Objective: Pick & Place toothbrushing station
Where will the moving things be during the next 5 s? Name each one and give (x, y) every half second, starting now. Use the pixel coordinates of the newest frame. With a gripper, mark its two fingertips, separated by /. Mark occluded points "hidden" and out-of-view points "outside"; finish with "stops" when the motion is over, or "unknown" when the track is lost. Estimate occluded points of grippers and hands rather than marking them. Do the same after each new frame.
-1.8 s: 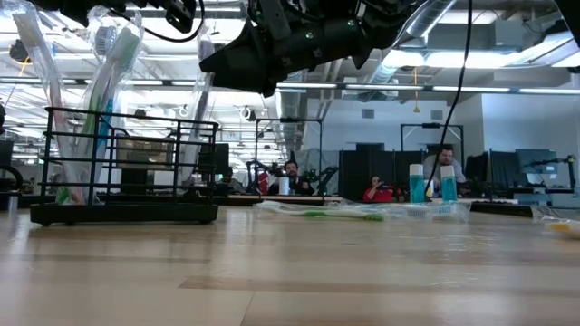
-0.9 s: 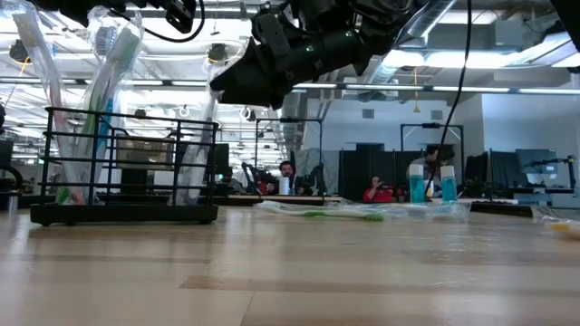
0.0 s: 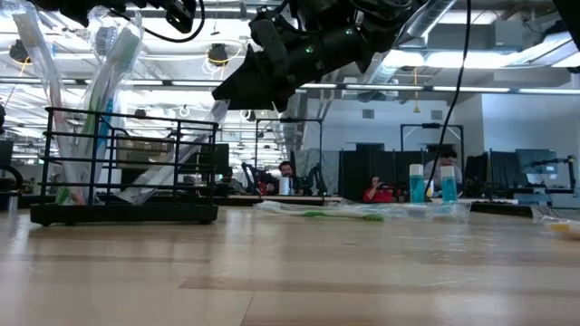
wrapped purple toothbrush: (177, 156) (171, 149) (180, 138) (189, 123) (196, 105) (196, 95) (192, 104) (187, 117) (193, 119) (205, 124) (207, 124)
robot's right gripper: (214, 96)/(221, 106) (222, 109)/(224, 112) (218, 92)/(218, 92) (220, 67)/(220, 67) (208, 36)/(208, 36) (202, 26)/(202, 26) (191, 5)/(191, 5) (174, 36)/(174, 36) (173, 32)/(173, 35) (173, 28)/(172, 33) (221, 1)/(213, 14)

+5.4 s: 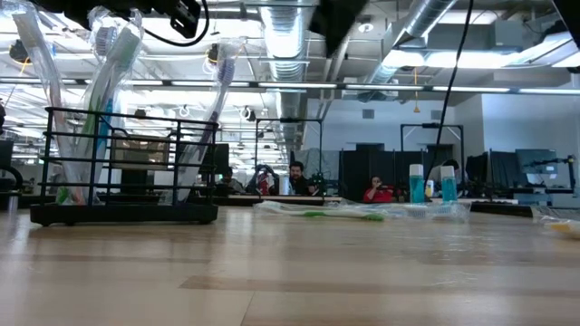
wrapped green toothbrush: (321, 212) (321, 212) (321, 212) (321, 212) (321, 212) (321, 212) (320, 212) (317, 208) (307, 191) (286, 90) (280, 20)
robot's right gripper: (339, 44)/(331, 58) (369, 52)/(363, 64) (385, 92)/(379, 101) (370, 156)/(367, 160) (360, 186)/(360, 188) (356, 197)/(357, 198) (358, 224)/(359, 223) (364, 231)/(364, 231) (347, 207)/(347, 207) (323, 113)/(323, 113) (295, 29)/(295, 29)

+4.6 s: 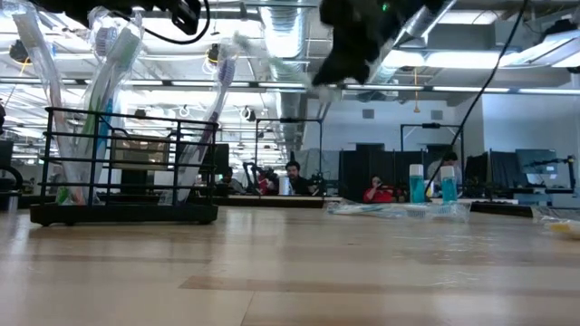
wrapped green toothbrush: (281, 66) (279, 9) (283, 2) hidden hidden hidden hidden hidden (266, 2) (256, 1) (245, 0)
robot's right gripper: (315, 86)/(315, 86) (288, 20)/(288, 20) outside outside outside outside outside outside outside outside outside

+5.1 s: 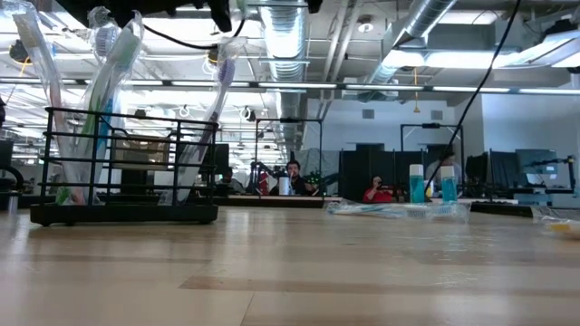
wrapped green toothbrush: (243, 0) (234, 0) (232, 0) (232, 0) (231, 0) (231, 0) (230, 0) (219, 0) (206, 6) (195, 17) (196, 41)

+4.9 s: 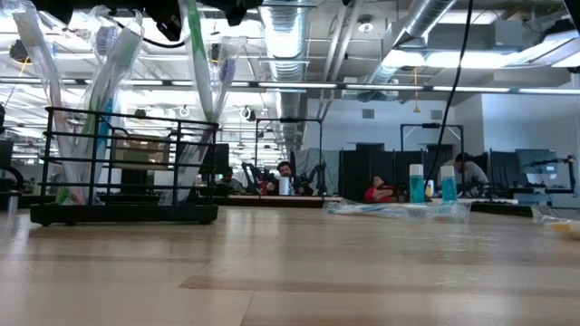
wrapped green toothbrush: (197, 42) (194, 36) (195, 53) (199, 69) (208, 89) (208, 93) (205, 111) (205, 116) stops
robot's right gripper: outside outside outside (176, 3)/(176, 3) (185, 19)/(185, 20) (187, 33)/(187, 34) (188, 29)/(189, 35) (204, 0)/(204, 12) (286, 33)/(283, 42) (365, 118)/(363, 124) (417, 189)/(415, 188)

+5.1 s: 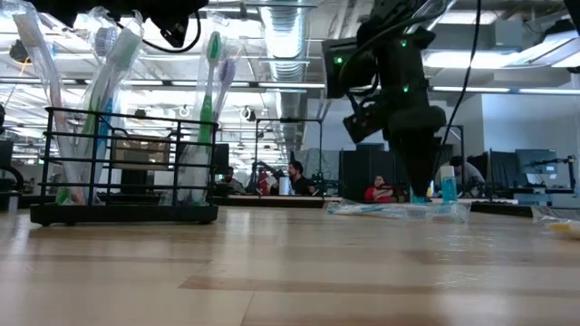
wrapped light blue toothbrush: (395, 210) (395, 210) (390, 209) (392, 210) (390, 209) (388, 208) (381, 198) (353, 145) (319, 84) (318, 55) (319, 36)
robot's left gripper: (206, 1)/outside (206, 2)/outside (206, 2)/outside (206, 1)/outside (206, 2)/outside (206, 2)/outside (206, 2)/outside (210, 9)/outside (214, 15)/(211, 6) (246, 25)/(245, 13) (277, 31)/(275, 17)
robot's right gripper: (420, 197)/(418, 196) (405, 204)/(404, 202) (403, 217)/(402, 214) (406, 206)/(405, 203) (400, 206)/(400, 203) (413, 222)/(413, 220) (407, 206)/(407, 206) (377, 152)/(377, 152) (347, 92)/(347, 92) (348, 62)/(348, 62) (349, 33)/(349, 33)

